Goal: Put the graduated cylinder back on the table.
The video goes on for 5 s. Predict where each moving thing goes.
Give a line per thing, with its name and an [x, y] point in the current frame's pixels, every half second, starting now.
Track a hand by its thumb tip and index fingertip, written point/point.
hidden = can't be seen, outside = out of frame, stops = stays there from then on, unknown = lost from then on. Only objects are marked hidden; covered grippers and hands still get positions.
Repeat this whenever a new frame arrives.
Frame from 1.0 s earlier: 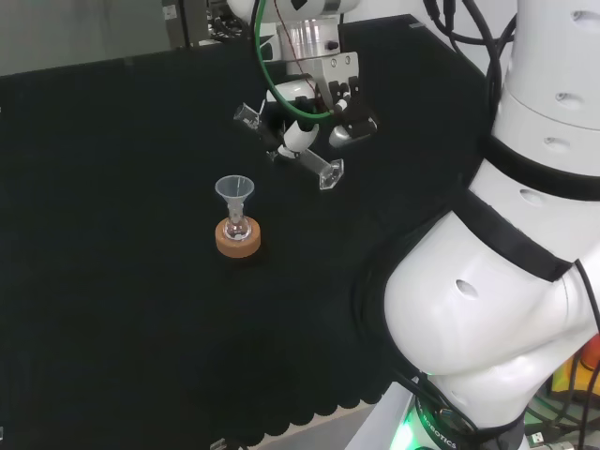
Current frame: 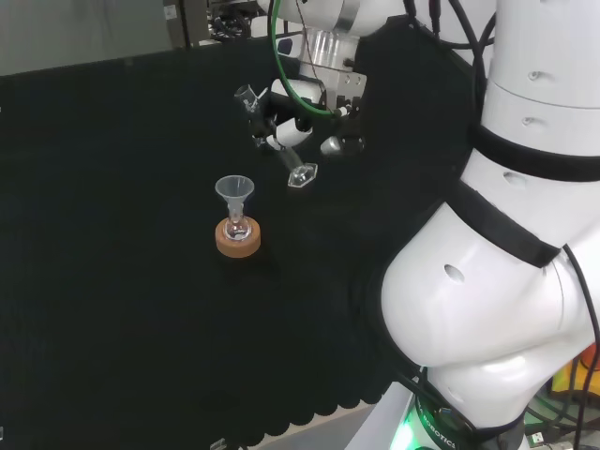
clear glass graduated cylinder: [274, 135] [263, 127] [259, 125] [256, 130] [253, 135] [250, 140] [250, 142] [251, 142] stops
robot hand: [258, 142]/[255, 119] [248, 132]/[248, 111] [243, 129]/[244, 110] [240, 135]/[242, 115] [238, 140]/[239, 120] [235, 145]/[237, 126] [235, 147]/[237, 128] [238, 147]/[234, 128] [238, 144]/[231, 124] [237, 139]/[231, 115] [238, 134]/[236, 97]

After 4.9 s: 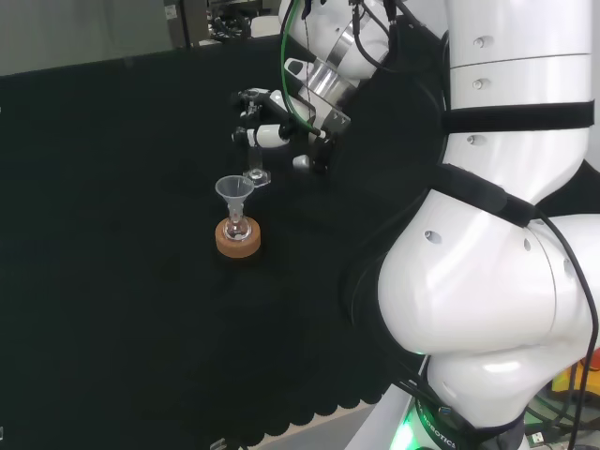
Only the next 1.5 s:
robot hand: [236, 136]/[234, 99] [244, 127]/[244, 86] [256, 112]/[260, 66] [265, 98]/[274, 48]

